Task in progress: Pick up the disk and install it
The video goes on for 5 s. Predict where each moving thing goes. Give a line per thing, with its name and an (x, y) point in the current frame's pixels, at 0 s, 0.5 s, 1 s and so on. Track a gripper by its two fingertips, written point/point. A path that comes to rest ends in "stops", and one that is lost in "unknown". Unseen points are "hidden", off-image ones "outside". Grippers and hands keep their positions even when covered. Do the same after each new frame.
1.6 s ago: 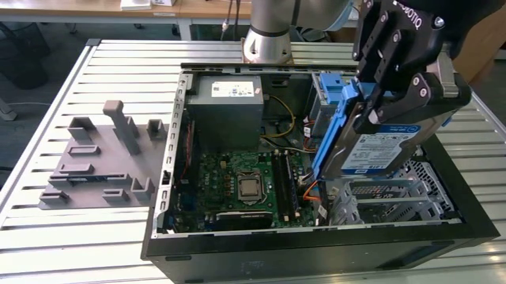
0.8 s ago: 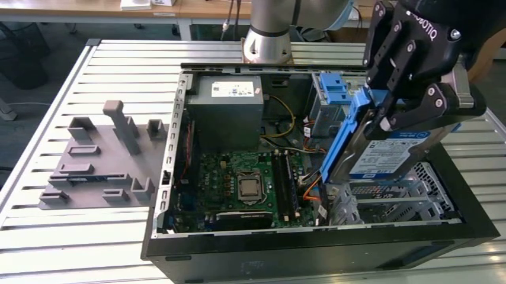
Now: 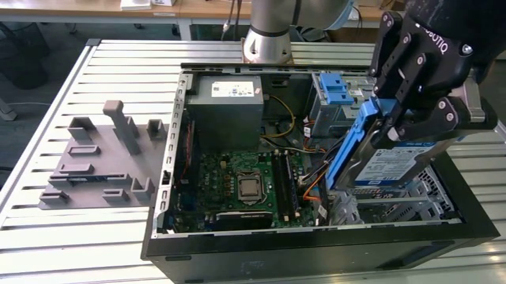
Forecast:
hard disk in blue caddy: (397, 147) (404, 148) (411, 149) (415, 150) (415, 150) (417, 150) (420, 151) (423, 152) stops
gripper: (373, 122)/(381, 142) (379, 124)/(387, 144) (389, 125)/(398, 145) (393, 125)/(403, 145) (394, 125)/(403, 145) (394, 125)/(403, 145) (398, 126)/(407, 146) (405, 127)/(414, 146) (405, 128)/(415, 148) stops

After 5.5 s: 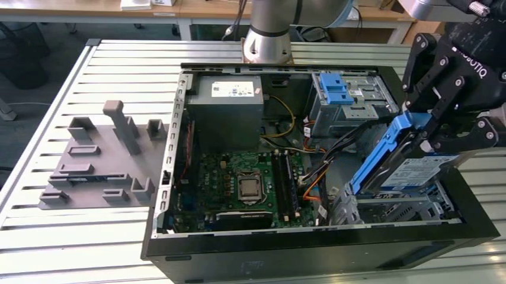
hard disk in blue caddy: (425, 156) (424, 157) (423, 158) (422, 159) (422, 160) (420, 162) (417, 164) (414, 167) (412, 170) (409, 173) (406, 176)
gripper: (402, 133)/(412, 152) (401, 135)/(411, 154) (400, 136)/(410, 155) (400, 136)/(409, 155) (400, 136)/(409, 156) (398, 138)/(407, 158) (396, 142)/(405, 161) (394, 145)/(402, 163) (391, 148)/(399, 167) (389, 151)/(397, 170) (387, 154)/(395, 172)

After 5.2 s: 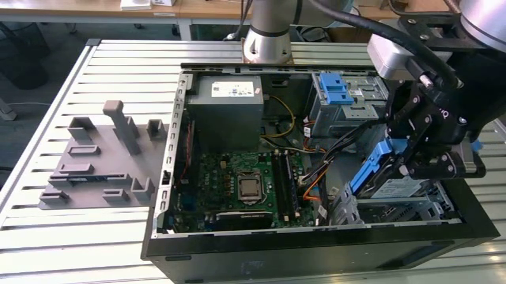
hard disk in blue caddy: (405, 177) (403, 179) (401, 180) (400, 182) (398, 183) (397, 185) (396, 185) (396, 185) (389, 195) (383, 205) (383, 205)
gripper: (386, 155)/(394, 173) (385, 157)/(392, 176) (383, 160)/(390, 178) (381, 162)/(388, 180) (380, 164)/(387, 182) stops

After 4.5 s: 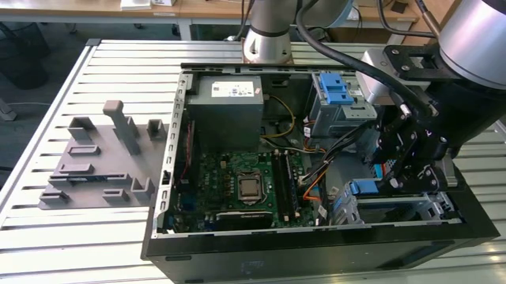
gripper: (378, 163)/(387, 186) (378, 166)/(385, 184) (380, 173)/(382, 177) (381, 175)/(381, 175) (381, 175)/(381, 175) (381, 175)/(381, 176) (381, 175)/(381, 176) (382, 175)/(382, 176) (386, 175)/(386, 175) stops

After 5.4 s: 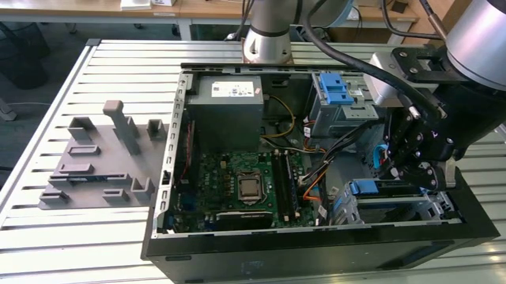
gripper: (387, 175)/(387, 175) (391, 174)/(391, 175) (393, 174)/(393, 175) (395, 174)/(395, 175) (396, 174)/(396, 174) (398, 174)/(398, 174) (401, 174)/(401, 174) (403, 173)/(404, 173) (404, 171)/(404, 171) stops

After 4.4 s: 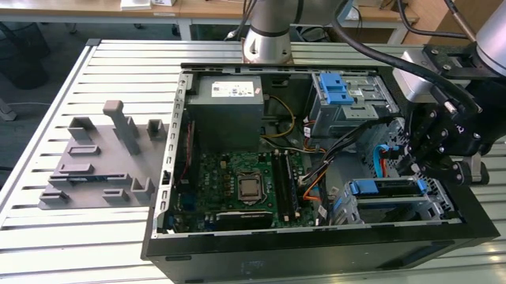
gripper: (406, 171)/(406, 171) (407, 170)/(407, 170) (407, 169)/(407, 169) (407, 168)/(408, 168) (407, 166)/(408, 167) (407, 165)/(407, 165) (407, 164)/(407, 164) (407, 163)/(408, 164) (408, 162)/(408, 163) (409, 162)/(409, 162) (413, 160)/(413, 161)

